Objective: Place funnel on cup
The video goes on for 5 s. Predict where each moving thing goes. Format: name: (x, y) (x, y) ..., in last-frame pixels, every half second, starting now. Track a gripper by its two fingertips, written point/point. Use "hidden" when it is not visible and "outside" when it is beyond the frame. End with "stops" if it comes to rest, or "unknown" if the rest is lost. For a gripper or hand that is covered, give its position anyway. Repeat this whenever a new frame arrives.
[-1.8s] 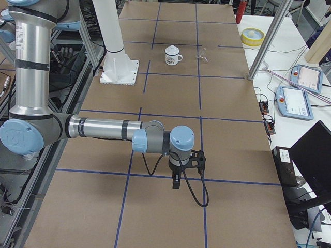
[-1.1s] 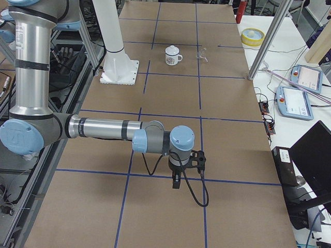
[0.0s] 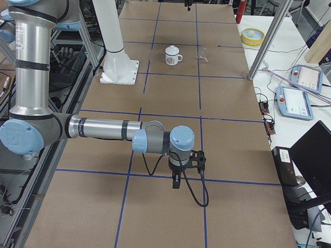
white round lid: (172, 50) (172, 50) (172, 50) (172, 50) (172, 50) (172, 50) (172, 49) (173, 47) (174, 41) (173, 40) (171, 43)
robot's left gripper: (185, 9)/(188, 13) (177, 28)/(180, 33) (170, 38)/(174, 44) (171, 43)/(174, 49) (171, 45)/(174, 51) (170, 46)/(173, 51) (170, 47)/(172, 51) (172, 44)/(173, 47) (174, 35)/(176, 37) (169, 38)/(171, 40) (168, 42)/(170, 44)

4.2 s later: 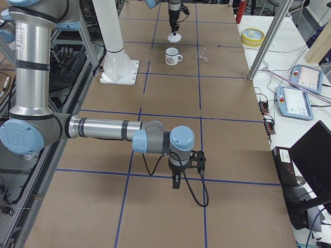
white round lid: (174, 38) (172, 41) (170, 44) (168, 46) (167, 47) stops
robot's left gripper: (172, 35)/(174, 37) (169, 41)/(170, 43) (168, 43)/(169, 45) (166, 44)/(167, 46) (165, 44)/(166, 47) (168, 38)/(172, 42) (184, 36)/(191, 37) (198, 41)/(207, 37) (202, 47)/(211, 41) (201, 50)/(210, 44) (201, 52)/(208, 47)

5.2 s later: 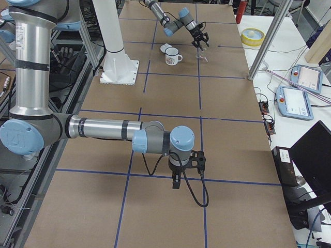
clear funnel: (202, 54) (202, 54) (201, 51) (198, 46) (189, 39) (181, 36) (174, 39) (170, 44) (169, 47) stops
robot's left gripper: (202, 52)/(208, 48) (202, 53)/(207, 51) (204, 52)/(205, 52) (204, 42)/(204, 41) (197, 37)/(197, 36) (186, 36)/(187, 36) (182, 43)/(182, 43) (175, 50)/(175, 50) (174, 52)/(175, 53) stops

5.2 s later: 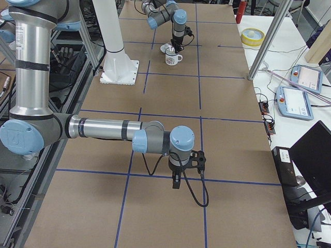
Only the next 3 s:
robot's left gripper: (175, 54)/(176, 55) (174, 53)/(177, 56) (177, 40)/(183, 47) (186, 19)/(189, 26) (192, 4)/(193, 10) outside outside

